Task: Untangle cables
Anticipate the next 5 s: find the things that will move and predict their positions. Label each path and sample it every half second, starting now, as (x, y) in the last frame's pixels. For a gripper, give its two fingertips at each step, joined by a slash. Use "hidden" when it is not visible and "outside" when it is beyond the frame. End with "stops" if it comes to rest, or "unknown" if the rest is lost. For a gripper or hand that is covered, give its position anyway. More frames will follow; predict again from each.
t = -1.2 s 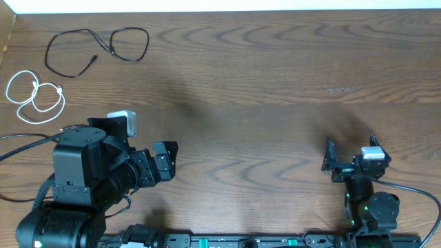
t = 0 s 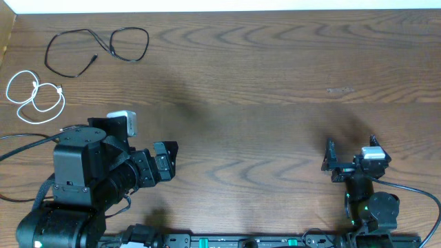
robot's left gripper: (137, 147)/(176, 144) (137, 147)/(176, 144) (134, 152)/(174, 148) (139, 164)/(177, 169) (146, 150)/(182, 159) (154, 141)/(188, 152) (148, 137)/(183, 145) (143, 138)/(178, 143) (140, 138)/(176, 142) (134, 139)/(171, 141) (134, 139)/(171, 141)

